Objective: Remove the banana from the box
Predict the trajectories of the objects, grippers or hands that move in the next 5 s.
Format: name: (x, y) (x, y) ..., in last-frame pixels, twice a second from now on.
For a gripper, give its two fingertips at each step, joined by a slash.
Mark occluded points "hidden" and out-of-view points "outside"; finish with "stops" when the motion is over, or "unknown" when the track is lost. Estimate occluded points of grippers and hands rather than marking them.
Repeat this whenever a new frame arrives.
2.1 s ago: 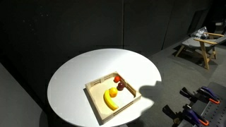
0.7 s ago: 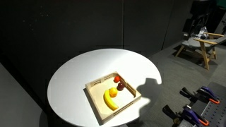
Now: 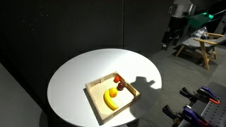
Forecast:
gripper: (174, 46)/(165, 50) (164, 54)/(156, 59) (156, 59)/(148, 65) (154, 60)/(147, 66) (154, 60)/(147, 67) (150, 65)/(143, 72) (144, 69)/(136, 76) (136, 75)/(129, 83) (130, 77)/(123, 84) (125, 80)/(118, 87) (123, 82)/(115, 89)

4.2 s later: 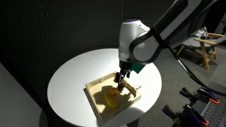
gripper: (128, 78)/(120, 85) (124, 81)/(116, 88) (122, 83)/(114, 91) (121, 85)/(111, 92) (122, 86)/(112, 93) (125, 90)/(114, 96) (122, 89)/(111, 96) (120, 90)/(109, 96) (119, 91)/(107, 96) (118, 93)/(106, 98) (118, 94)/(106, 99)

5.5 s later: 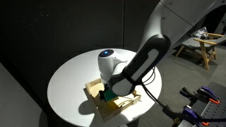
yellow banana: (109, 100) (111, 100) (110, 97) (110, 92) (110, 86) (115, 77) (124, 69) (133, 62) (141, 59) (147, 58) (148, 60)
gripper: (118, 95)/(107, 100) (115, 96)/(109, 99) (112, 94)/(107, 96) (112, 89)/(107, 92) (111, 82)/(106, 84) (115, 74)/(110, 76) (124, 66)/(119, 68) (133, 59)/(128, 61) (141, 55)/(136, 57) (146, 55)/(142, 57) (148, 58)/(143, 59)

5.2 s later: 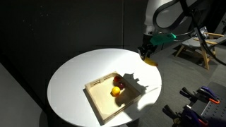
yellow banana: (148, 61) (148, 61) (149, 61) (150, 62) (151, 65) (152, 69) (152, 71) (152, 72) (153, 74) stops
gripper: (148, 59)/(144, 60) (148, 59)/(143, 60) (148, 59)/(144, 61) (150, 59)/(145, 61) (151, 63)/(147, 65) (152, 67)/(148, 69) (152, 69)/(148, 70) (153, 70)/(149, 72) (153, 72)/(149, 73) stops

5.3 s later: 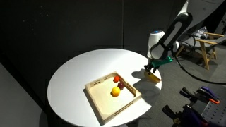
gripper: (154, 73)/(149, 74) (156, 71)/(147, 74) (156, 69)/(147, 72) (155, 67)/(146, 70) (155, 65)/(145, 68) (157, 62)/(147, 66) (162, 58)/(152, 63) (169, 55)/(159, 59) (177, 52)/(167, 56) (180, 48)/(172, 53) (182, 43)/(174, 48)

